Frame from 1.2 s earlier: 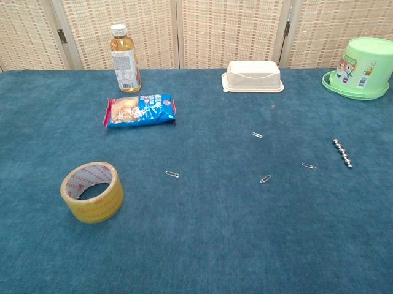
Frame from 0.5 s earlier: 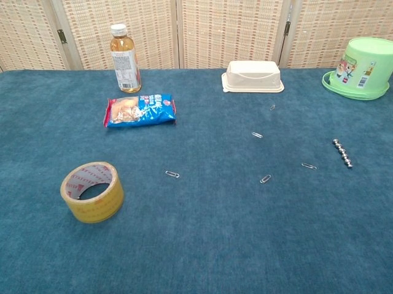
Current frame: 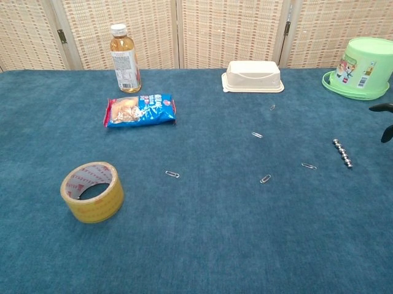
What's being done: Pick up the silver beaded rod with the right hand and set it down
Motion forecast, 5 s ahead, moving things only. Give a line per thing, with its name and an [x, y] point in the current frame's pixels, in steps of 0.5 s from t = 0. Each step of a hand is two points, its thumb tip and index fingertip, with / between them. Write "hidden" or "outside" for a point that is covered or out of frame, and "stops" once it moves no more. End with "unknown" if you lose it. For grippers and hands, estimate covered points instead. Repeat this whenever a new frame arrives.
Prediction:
silver beaded rod: [343, 153] [343, 153] [343, 153] [344, 153] [346, 154] [355, 154] [352, 149] [348, 144] [346, 144] [342, 138] [328, 138]
right robot hand: [392, 160]/[383, 141] [375, 167]/[346, 151] [359, 166]/[336, 153] [355, 166]/[338, 157] [351, 167]/[343, 162] [351, 168]/[348, 164] [352, 161]/[349, 157] [352, 154]/[349, 149] [352, 150]/[349, 146] [350, 142]/[347, 137] [338, 140]/[336, 135]

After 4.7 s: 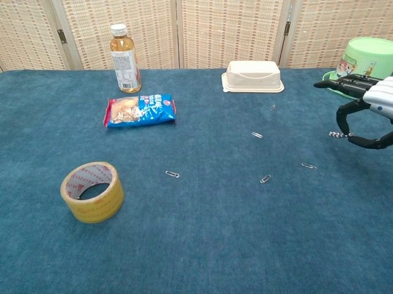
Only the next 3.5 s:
silver beaded rod: [341, 135] [319, 141] [319, 156] [326, 139] [356, 135] [378, 144] [376, 168] [370, 181]
metal paperclip: [309, 166] [309, 166] [309, 166] [315, 147] [345, 141] [367, 148] [370, 167] [376, 167]
right robot hand: [349, 138]/[346, 134] [330, 141]/[329, 136] [330, 154]/[327, 149] [338, 138]/[336, 133] [369, 136]/[367, 130] [392, 146]/[391, 140] [392, 150]/[392, 132] outside

